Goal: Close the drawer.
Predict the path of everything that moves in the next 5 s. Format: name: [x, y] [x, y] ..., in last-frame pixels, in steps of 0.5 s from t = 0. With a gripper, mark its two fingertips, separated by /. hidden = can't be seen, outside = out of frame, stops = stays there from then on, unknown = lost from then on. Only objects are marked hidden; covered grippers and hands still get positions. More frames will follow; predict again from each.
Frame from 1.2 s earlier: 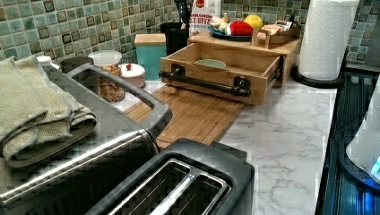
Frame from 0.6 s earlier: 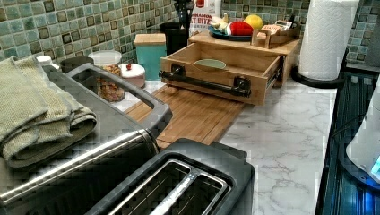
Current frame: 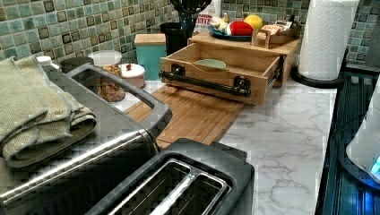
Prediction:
wooden drawer with black handle: [219, 73] [219, 73] [219, 73] [219, 73] [219, 73] [219, 73] [219, 73] [222, 71] [224, 69] [229, 66] [235, 62]
black robot gripper: [186, 37]/[189, 36] [180, 54]/[183, 53] [186, 71]/[190, 69] [180, 90]/[184, 89] [180, 96]/[185, 95] [184, 98]/[189, 97] [188, 99]/[192, 98] [192, 93]/[197, 93] [197, 88]/[201, 87] [204, 80]/[208, 80] [214, 71]/[218, 71]

